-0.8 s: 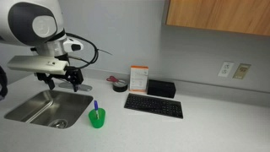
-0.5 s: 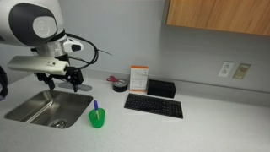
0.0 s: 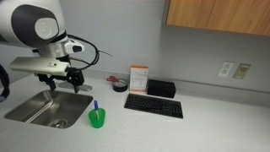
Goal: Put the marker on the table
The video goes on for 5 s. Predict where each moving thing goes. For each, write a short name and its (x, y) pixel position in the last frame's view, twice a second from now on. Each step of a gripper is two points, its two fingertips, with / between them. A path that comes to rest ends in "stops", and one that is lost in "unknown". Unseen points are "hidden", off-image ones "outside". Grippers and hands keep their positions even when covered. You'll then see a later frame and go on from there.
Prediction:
marker with blue cap: (97, 112) (97, 112) (97, 112) (97, 112) (97, 112) (97, 112) (97, 112) (95, 112) (93, 110) (93, 103) (98, 101)
green plastic cup: (97, 118) (97, 118) (97, 118) (97, 118) (97, 118) (97, 118) (97, 118) (91, 119) (86, 121) stops
gripper: (76, 91)/(55, 89) (88, 99)/(68, 97) (96, 104)/(79, 101) (96, 105)/(79, 102) (98, 105)/(81, 102) (101, 105)/(85, 102) (100, 106)/(91, 105) (97, 106)/(95, 106) (97, 103)/(96, 103) (96, 95)/(95, 95) (101, 90)/(100, 90)

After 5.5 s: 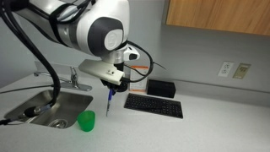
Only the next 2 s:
marker with blue cap: (109, 103) (109, 105) (118, 111) (128, 121) (126, 129)
gripper: (114, 94)/(113, 93) (114, 95)/(113, 95) (121, 103)/(121, 102) (133, 112)/(132, 112) (136, 115)/(132, 113)

